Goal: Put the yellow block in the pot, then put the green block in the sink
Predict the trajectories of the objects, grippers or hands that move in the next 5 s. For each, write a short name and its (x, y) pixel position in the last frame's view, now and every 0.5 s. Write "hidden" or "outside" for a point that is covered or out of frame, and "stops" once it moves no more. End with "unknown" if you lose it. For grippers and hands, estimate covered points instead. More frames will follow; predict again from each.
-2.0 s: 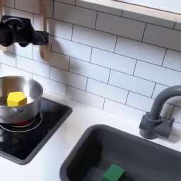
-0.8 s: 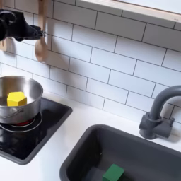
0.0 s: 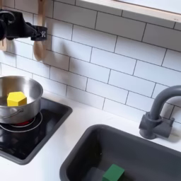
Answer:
wooden spoon: (40, 31) (41, 31) (42, 31) (41, 31) (41, 31) (44, 31) (45, 31) (44, 32) (42, 33) (40, 31) (37, 30)
gripper: (34, 32) (34, 30) (34, 34) (34, 33) (40, 35) (41, 33) (45, 34) (41, 36) (41, 35) (39, 34) (35, 27)

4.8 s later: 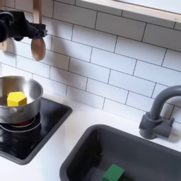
wooden spoon: (38, 29) (36, 32) (34, 41) (27, 49) (21, 55) (9, 56) (2, 52) (3, 51) (20, 59) (34, 69) (31, 69)
yellow block: (17, 100) (17, 100) (17, 100) (17, 100) (17, 100) (17, 100) (17, 100) (17, 100) (18, 101) (19, 101) (12, 102)
gripper: (36, 29) (34, 30) (32, 47) (24, 58) (21, 63) (8, 62) outside outside (19, 66) (34, 72) (32, 75)

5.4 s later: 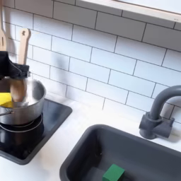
wooden spoon: (21, 66) (17, 58) (31, 69) (37, 74) (28, 68) (22, 50) (22, 34) (27, 33) (30, 32) (34, 30) (35, 30)
yellow block: (4, 101) (9, 100) (9, 101) (9, 101) (7, 101) stops
gripper: (19, 70) (12, 60) (31, 72) (35, 80) (24, 76) (21, 56) (21, 38) (26, 38) (30, 35) (34, 32) (34, 32)

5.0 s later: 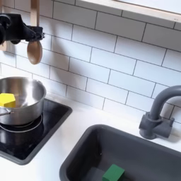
wooden spoon: (35, 30) (35, 31) (35, 32) (36, 33) (38, 33) (39, 31) (40, 27) (42, 28) (41, 29) (41, 31) (38, 33)
gripper: (34, 32) (34, 34) (34, 35) (35, 38) (38, 36) (38, 33) (40, 28) (41, 29) (41, 29) (39, 34) (36, 36)

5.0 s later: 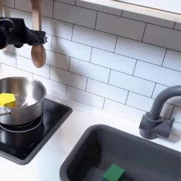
wooden spoon: (38, 33) (38, 31) (38, 30) (38, 31) (39, 31) (42, 33) (43, 31) (43, 29) (43, 31) (43, 31) (45, 30)
gripper: (36, 36) (37, 32) (37, 33) (37, 33) (39, 34) (42, 37) (42, 35) (42, 30) (42, 34) (42, 34) (43, 33)

